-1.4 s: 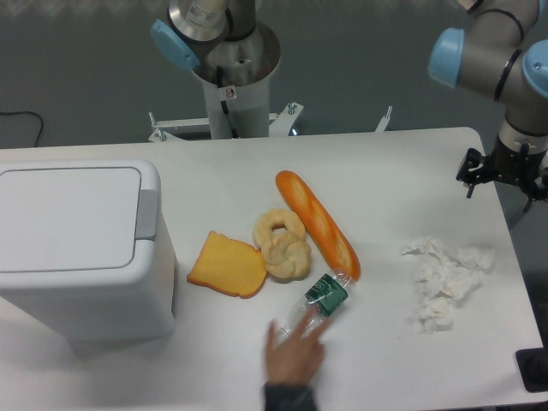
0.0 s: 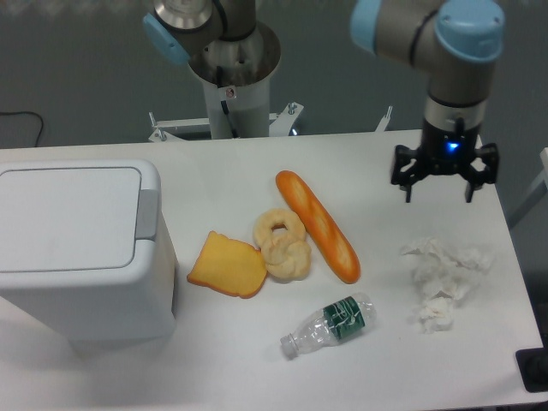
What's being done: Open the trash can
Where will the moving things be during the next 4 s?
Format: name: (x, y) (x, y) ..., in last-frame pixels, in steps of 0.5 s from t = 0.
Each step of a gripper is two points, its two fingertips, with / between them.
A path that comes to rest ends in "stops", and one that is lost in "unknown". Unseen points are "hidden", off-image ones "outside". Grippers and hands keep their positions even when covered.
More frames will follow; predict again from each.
white trash can lid: (68, 219) (68, 219) (68, 219) (68, 219) (68, 219) (68, 219) (61, 217) (4, 196) (3, 199)
gripper: (466, 199)/(409, 200) (371, 212)/(360, 213) (284, 214)/(284, 214) (197, 221)/(197, 221) (163, 209)/(163, 209) (155, 215)/(155, 215) (158, 220)/(158, 220) (160, 219)/(155, 218) (270, 221)/(207, 215)

